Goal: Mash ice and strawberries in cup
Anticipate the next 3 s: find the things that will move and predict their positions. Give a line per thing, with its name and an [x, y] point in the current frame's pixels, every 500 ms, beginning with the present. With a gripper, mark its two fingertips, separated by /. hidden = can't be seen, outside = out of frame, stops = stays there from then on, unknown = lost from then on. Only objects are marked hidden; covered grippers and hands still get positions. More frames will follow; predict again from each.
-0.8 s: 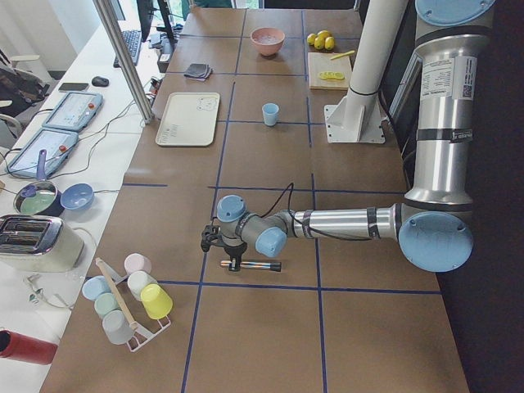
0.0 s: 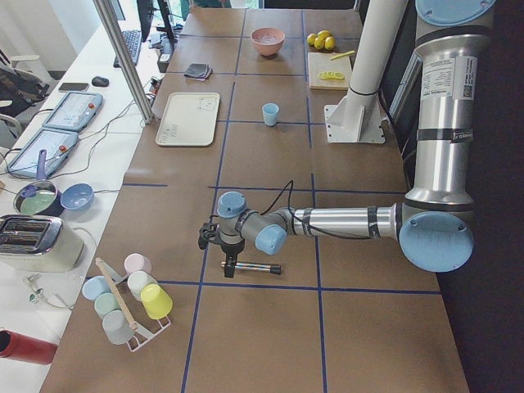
robot's left gripper: [231, 276]/[236, 254] [230, 261]/[236, 238] [222, 272]/[231, 246] [228, 297]/[234, 267] stops

